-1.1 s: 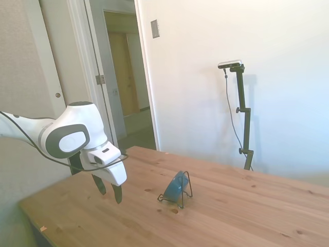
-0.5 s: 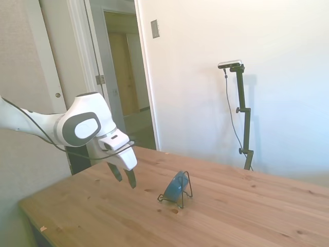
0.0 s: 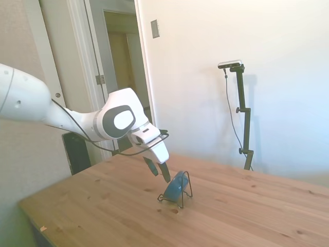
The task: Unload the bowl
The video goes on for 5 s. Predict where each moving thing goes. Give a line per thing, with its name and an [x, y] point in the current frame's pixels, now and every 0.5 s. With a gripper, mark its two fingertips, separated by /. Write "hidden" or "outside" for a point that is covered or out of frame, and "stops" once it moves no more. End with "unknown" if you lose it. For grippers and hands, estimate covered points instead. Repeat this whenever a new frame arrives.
blue bowl: [176, 187] [176, 187] [176, 187] [176, 187] [175, 186] [174, 186] [173, 186] [155, 185] [138, 184] [123, 184] [121, 187]
gripper: [168, 180]/[157, 174] [173, 178]/[163, 174] [175, 182]/[166, 178] [178, 186]/[169, 183] [180, 187]/[172, 185] [180, 189]/[175, 187] [178, 188]/[176, 188] [173, 181]/[173, 181] [149, 170]/[149, 170] [132, 187]/[132, 187] [129, 193]/[129, 193]

